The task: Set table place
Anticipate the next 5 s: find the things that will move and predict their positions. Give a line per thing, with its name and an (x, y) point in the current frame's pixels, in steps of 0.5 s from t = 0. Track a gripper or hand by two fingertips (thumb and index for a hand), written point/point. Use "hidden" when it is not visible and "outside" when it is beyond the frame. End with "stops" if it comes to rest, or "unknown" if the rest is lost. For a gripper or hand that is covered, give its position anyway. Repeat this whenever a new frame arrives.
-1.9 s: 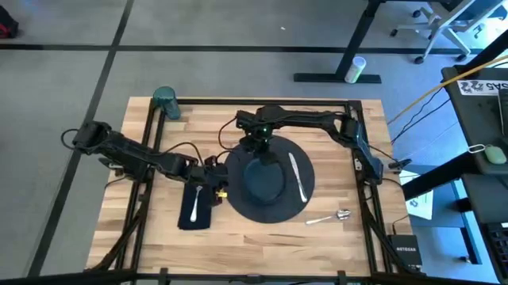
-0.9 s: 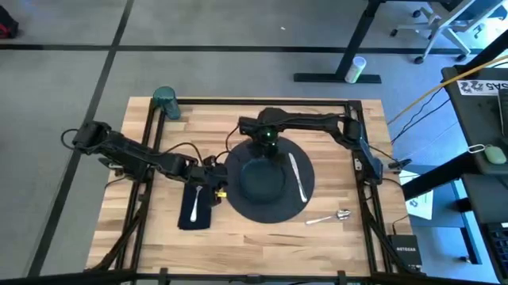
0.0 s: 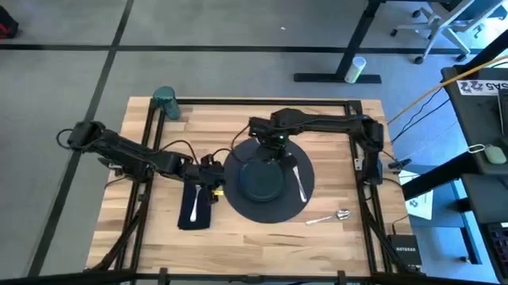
silver spoon: (329, 218) (329, 218) (329, 218) (329, 218) (329, 218) (329, 218) (329, 218) (328, 216) (327, 211) (325, 206) (325, 202)
left gripper: (210, 204)/(214, 203) (210, 200)/(214, 199) (212, 198)/(216, 196) (212, 196)/(216, 194) (211, 195)/(215, 193) (211, 195)/(215, 193) (211, 195)/(215, 193) (211, 195)/(215, 193) (211, 195)/(215, 193) (211, 194)/(215, 192) (213, 191)/(217, 189)
right gripper: (265, 162)/(269, 152) (288, 164)/(290, 153) (299, 173)/(298, 162) (314, 200)/(310, 189) (328, 215)/(322, 205) (333, 222)/(329, 213) (332, 220)/(329, 214) (330, 217)/(328, 213) (328, 212)/(326, 209) (327, 206)/(324, 205) (326, 202)/(323, 200)

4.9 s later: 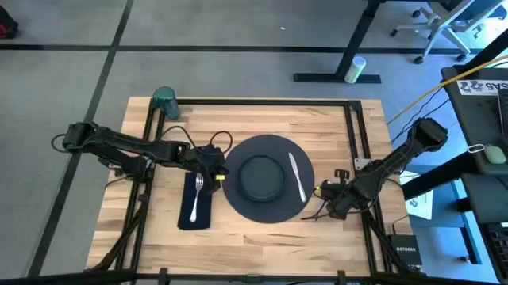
silver spoon: (325, 202) (324, 203) (323, 202) (322, 202) (322, 201) (322, 201) (322, 201) (317, 195) (304, 182) (303, 173) (303, 170)
right gripper: (326, 202)/(323, 200) (325, 203)/(322, 201) (324, 202)/(321, 201) (324, 202)/(321, 200) (324, 201)/(321, 199) (324, 201)/(321, 199) (324, 200)/(321, 199) (318, 193)/(315, 193) (305, 178)/(302, 179) (304, 170)/(301, 170) (304, 168)/(301, 168)

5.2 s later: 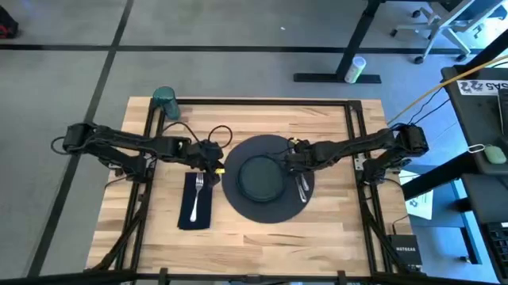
silver spoon: (302, 170) (302, 170) (304, 169) (306, 173) (306, 176) (306, 177) (304, 179) (305, 184) stops
left gripper: (211, 186)/(215, 184) (210, 187)/(214, 185) (210, 187)/(214, 185) (210, 187)/(214, 185) (210, 187)/(214, 185) (210, 185)/(214, 184) (208, 183)/(212, 182) (207, 183)/(211, 181) (201, 194)/(205, 193) (197, 201)/(204, 200) (198, 200)/(209, 200)
right gripper: (303, 168)/(300, 169) (303, 169)/(300, 170) (305, 169)/(302, 169) (306, 173)/(303, 173) (307, 176)/(304, 177) (306, 176)/(303, 177) (306, 178)/(303, 179) (307, 185)/(304, 185) stops

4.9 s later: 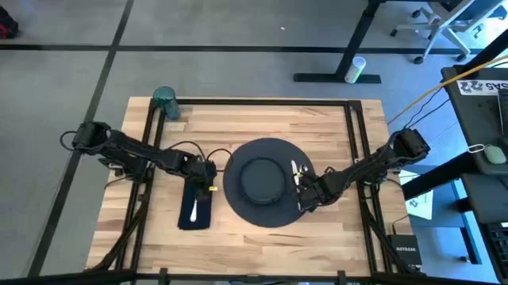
folded navy napkin: (196, 201) (196, 201) (196, 201) (196, 201) (196, 201) (203, 196) (207, 192) stops
silver fork: (197, 197) (197, 197) (197, 197) (197, 197) (197, 197) (203, 193) (206, 188) stops
left gripper: (197, 201)/(208, 201) (199, 197)/(212, 196) (194, 199)/(209, 199) (195, 202)/(209, 202) (195, 205)/(207, 205) (202, 201)/(213, 201) (205, 196)/(216, 196) (206, 196)/(216, 196) stops

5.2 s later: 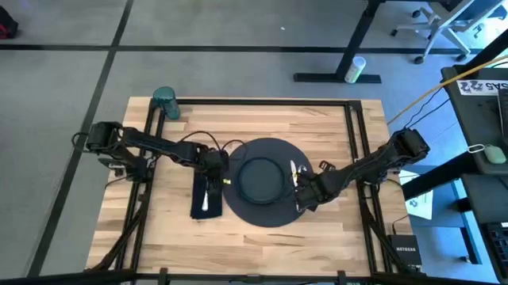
teal cup: (167, 103) (167, 103) (167, 103) (167, 103) (167, 103) hidden hidden hidden hidden (225, 125) (237, 129)
left gripper: (206, 192)/(220, 192) (206, 176)/(223, 174) (200, 149)/(219, 146) (179, 123)/(199, 120) (163, 108)/(182, 110) (162, 107)/(181, 109) (168, 109)/(187, 107) (174, 111)/(192, 105) (193, 121)/(211, 112) (220, 133)/(234, 122) (230, 136)/(244, 123)
right gripper: (305, 188)/(302, 188) (305, 188)/(301, 188) (306, 188)/(300, 188) (306, 188)/(299, 188) (306, 188)/(299, 188) (307, 188)/(299, 187) (307, 188)/(299, 187) (307, 188)/(299, 186) (309, 186)/(302, 183) (309, 180)/(304, 174) (300, 176)/(299, 172)
human hand: outside outside outside outside (104, 282)/(97, 275) (113, 282)/(105, 276) (128, 282)/(119, 278) (143, 283)/(133, 280) outside outside outside

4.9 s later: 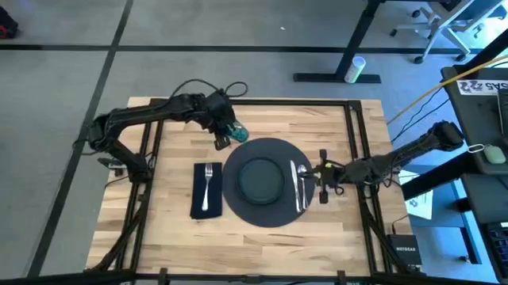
teal cup: (234, 130) (248, 126) (260, 123) (256, 122) (253, 121) (251, 122) stops
left gripper: (228, 137)/(240, 123) (240, 131)/(259, 123) (251, 127)/(270, 123) (247, 125)/(267, 123) (244, 124)/(264, 124) (241, 122)/(262, 124) (239, 121)/(263, 123) (237, 118)/(263, 120) (236, 118)/(262, 119) (234, 117)/(260, 113) (236, 118)/(260, 112)

